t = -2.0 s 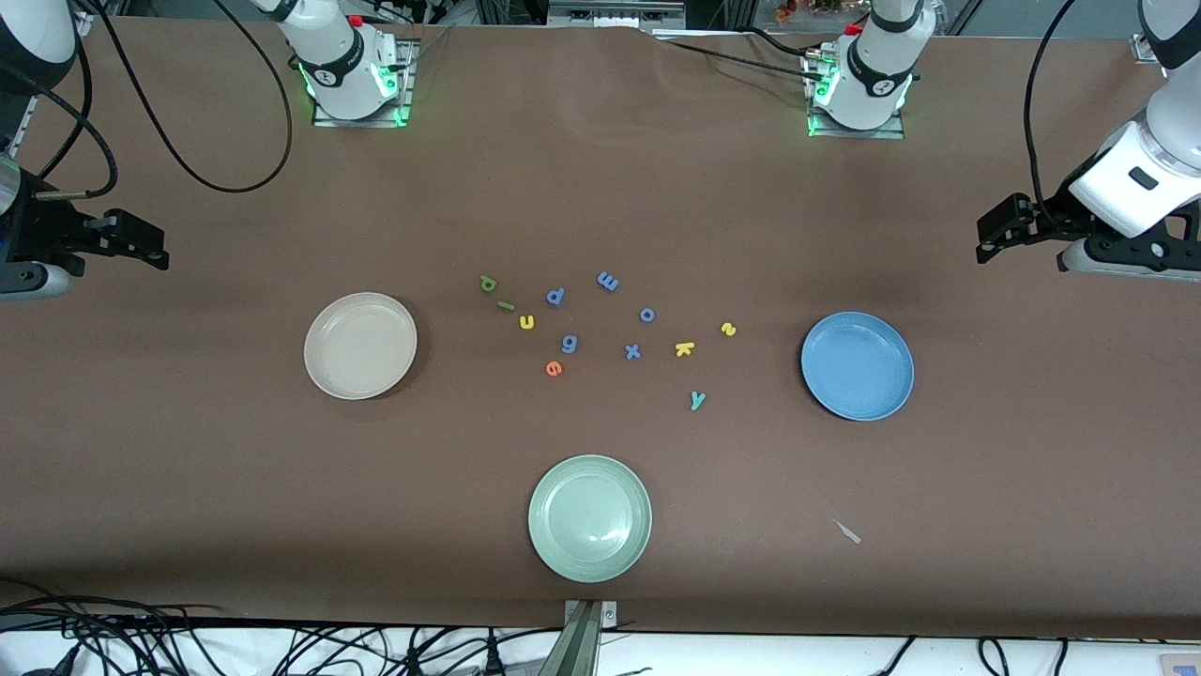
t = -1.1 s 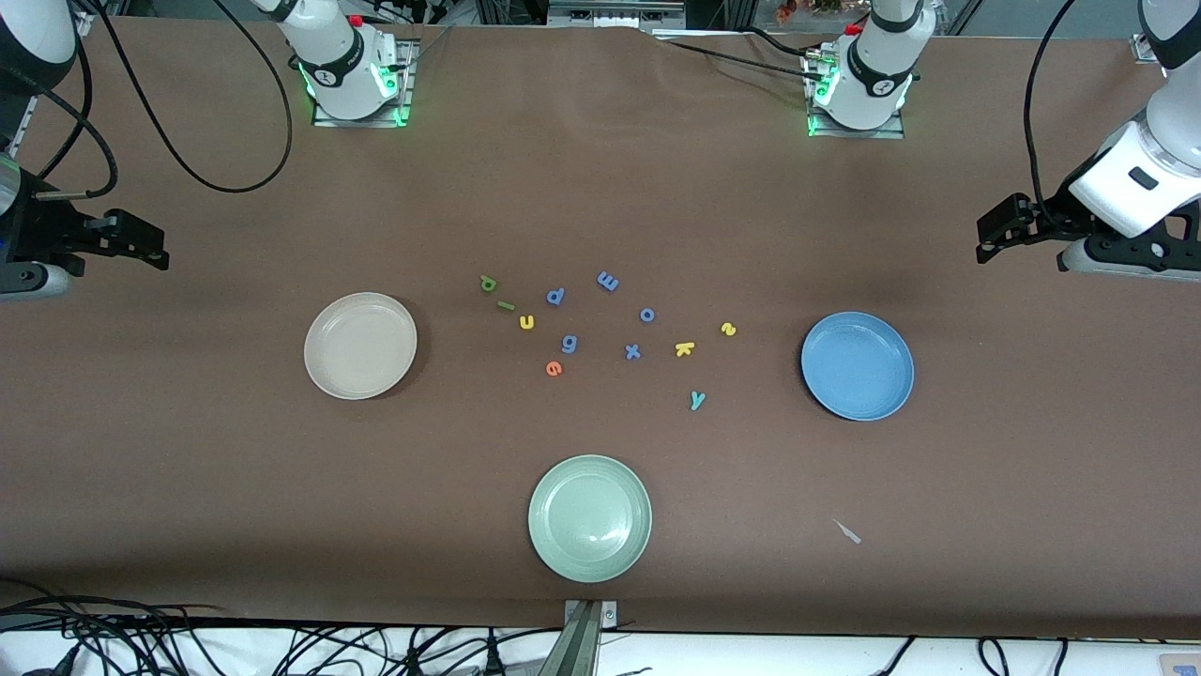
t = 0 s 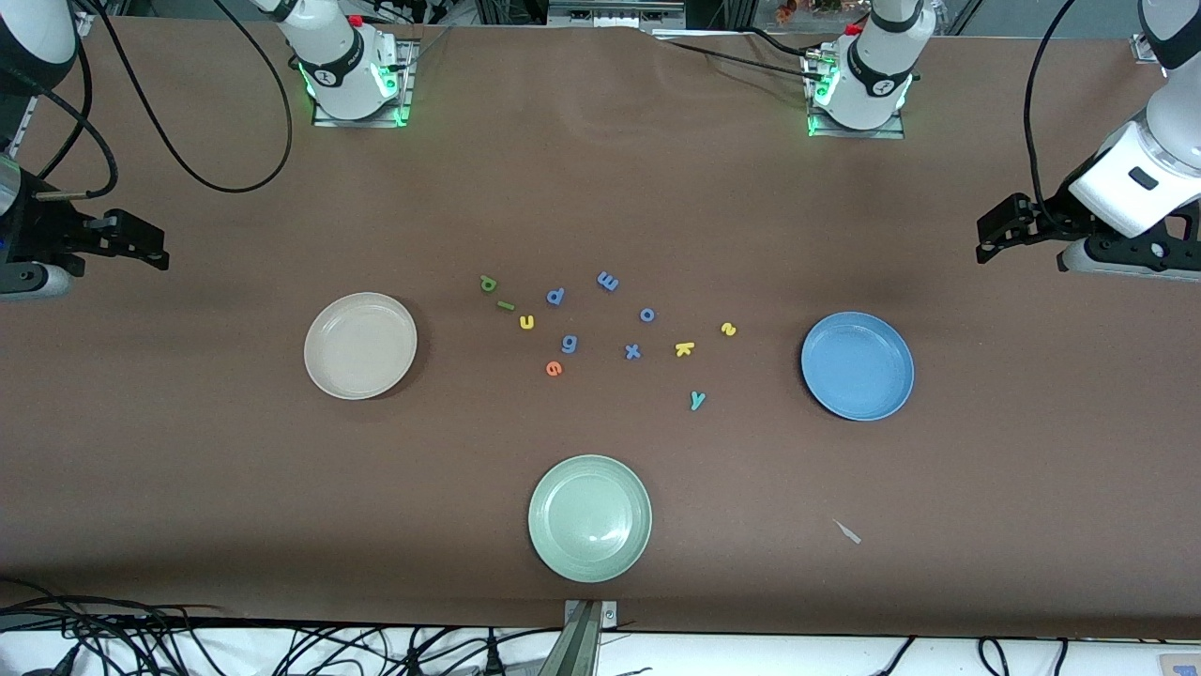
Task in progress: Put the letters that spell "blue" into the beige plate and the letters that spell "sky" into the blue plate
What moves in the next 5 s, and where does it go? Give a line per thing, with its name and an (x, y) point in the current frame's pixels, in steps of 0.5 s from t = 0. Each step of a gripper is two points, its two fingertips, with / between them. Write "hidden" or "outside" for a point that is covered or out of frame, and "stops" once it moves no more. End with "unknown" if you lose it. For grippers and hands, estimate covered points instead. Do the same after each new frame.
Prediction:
robot's left gripper: (981, 257)/(1055, 263) (981, 257)/(1055, 263) (981, 257)/(1055, 263) (981, 257)/(1055, 263) (981, 257)/(1055, 263) (980, 256)/(1054, 263) (979, 256)/(1054, 263) (967, 254)/(1041, 262) (874, 286)/(939, 302) (780, 341)/(835, 361) (705, 373)/(755, 389)
robot's right gripper: (86, 268)/(163, 262) (87, 268)/(163, 263) (87, 268)/(163, 263) (87, 269)/(163, 263) (86, 269)/(163, 263) (86, 269)/(163, 263) (86, 268)/(163, 263) (87, 269)/(163, 263) (103, 270)/(180, 262) (147, 285)/(220, 274) (214, 299)/(280, 284)

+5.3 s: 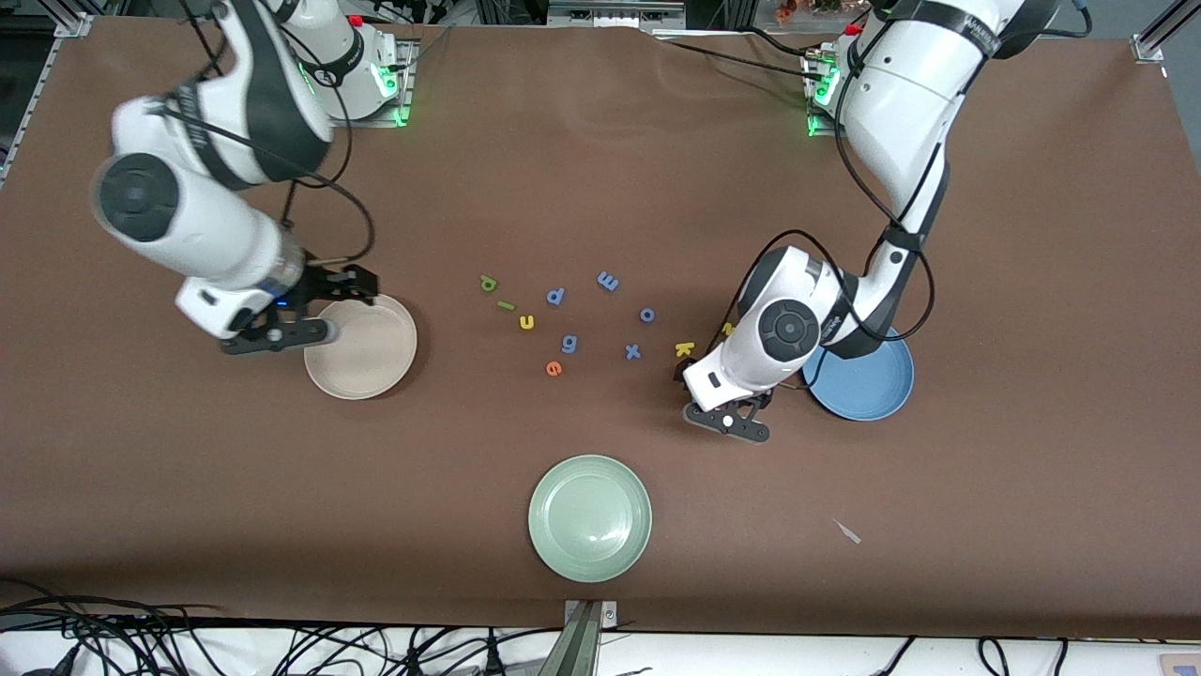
green letter b: (488, 284) hidden hidden hidden hidden hidden hidden hidden hidden hidden (349, 319)
robot's left gripper: (687, 385)/(736, 401) (679, 389)/(718, 403) (694, 400)/(708, 404) (707, 407)/(720, 412) (760, 399)/(774, 403) (814, 387)/(828, 393) (851, 364)/(865, 369) (840, 360)/(873, 374) (740, 343)/(793, 350) (688, 358)/(737, 345) (680, 375)/(707, 334)
robot's right gripper: (309, 309)/(369, 300) (400, 296)/(453, 297) (443, 290)/(491, 299) (459, 283)/(504, 293) (468, 283)/(512, 294) (472, 285)/(505, 294) (475, 283)/(494, 288) (467, 283)/(484, 287) (374, 301)/(394, 300) (333, 314)/(369, 312) (405, 296)/(444, 303)

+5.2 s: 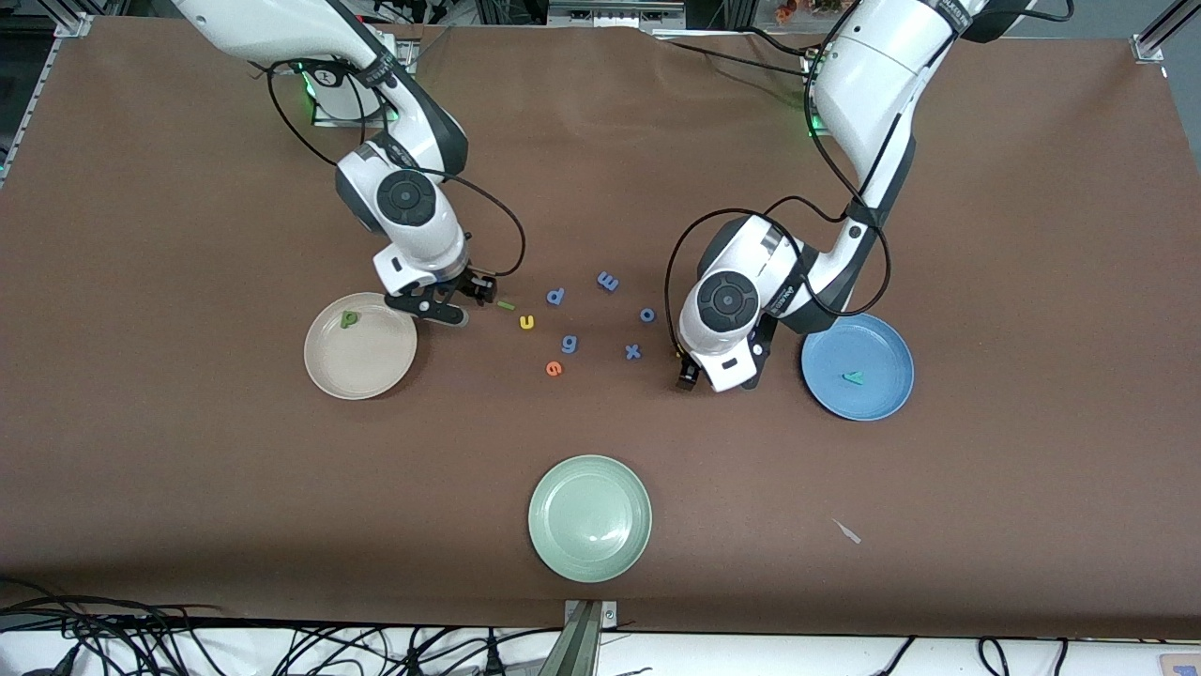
robot's left gripper: (685, 373)/(701, 327) (678, 369)/(684, 324) (679, 360)/(682, 334) (680, 356)/(681, 344) (710, 358)/(714, 346) (761, 357)/(770, 348) (800, 364)/(812, 357) (839, 365)/(853, 362) (812, 361)/(860, 356) (755, 335)/(807, 342) (732, 333)/(780, 332)
robot's right gripper: (444, 292)/(480, 302) (478, 291)/(512, 301) (489, 296)/(524, 301) (492, 296)/(526, 300) (493, 300)/(526, 303) (498, 305)/(522, 306) (500, 308)/(518, 309) (458, 329)/(477, 329) (365, 336)/(386, 333) (374, 328)/(415, 324) (469, 312)/(508, 313)

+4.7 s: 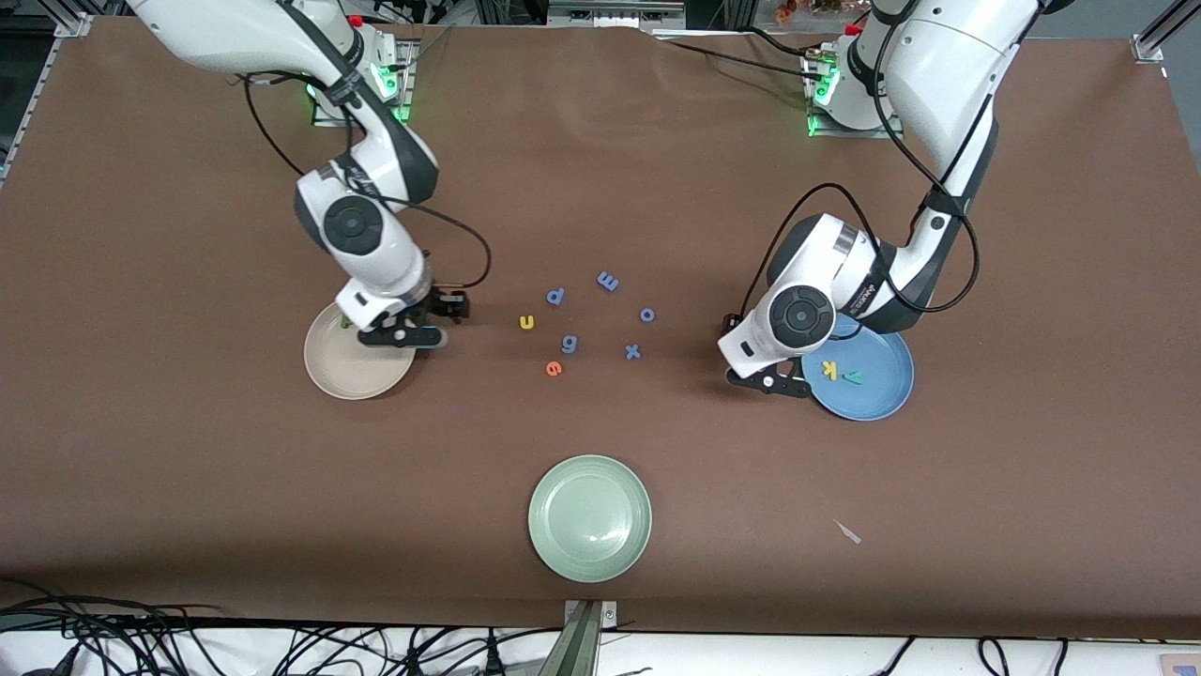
yellow letter u: (525, 321) hidden hidden hidden hidden hidden (368, 347) stops
robot's left gripper: (741, 329)/(792, 339) (726, 335)/(771, 326) (717, 333)/(745, 319) (714, 335)/(738, 322) (720, 332)/(730, 327) (768, 337)/(779, 333) (847, 356)/(860, 356) (851, 360)/(897, 365) (877, 355)/(941, 358) (955, 329)/(1024, 340) (998, 303)/(1072, 316)
robot's right gripper: (413, 320)/(454, 320) (495, 312)/(534, 311) (507, 315)/(544, 311) (514, 319)/(541, 316) (521, 323)/(534, 322) (468, 348)/(482, 346) (354, 340)/(370, 337) (370, 341)/(420, 336) (483, 350)/(531, 351) (529, 353)/(572, 353) (527, 374)/(571, 372)

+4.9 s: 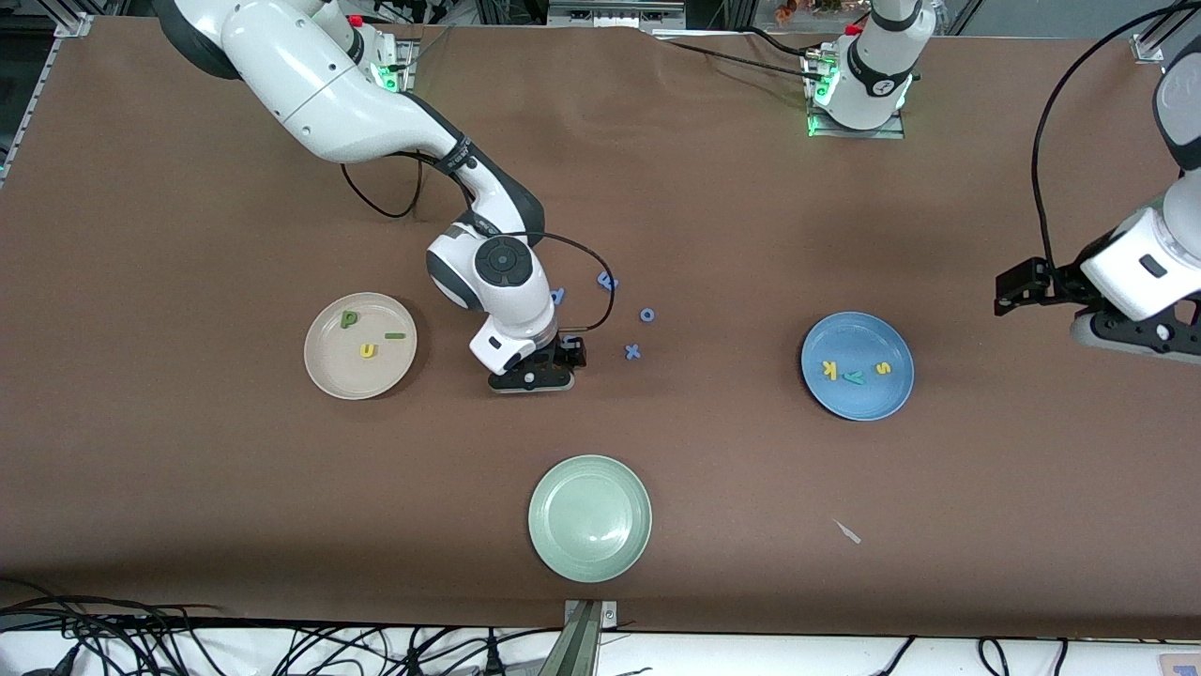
robot's left gripper: (999, 309)/(1073, 321) (1006, 285)/(1080, 291) (1018, 278)/(1093, 281) (1019, 279)/(1094, 281) (1028, 279)/(1103, 280) (1021, 277)/(1096, 279) stops
robot's right gripper: (525, 373)/(570, 371) (536, 373)/(569, 371) (544, 376)/(559, 375) (492, 386)/(508, 384) (357, 333)/(376, 328) (327, 319)/(353, 311) (291, 317)/(347, 303) (198, 261)/(268, 251) (143, 236)/(216, 231) (134, 231)/(210, 225) (127, 231)/(204, 226)

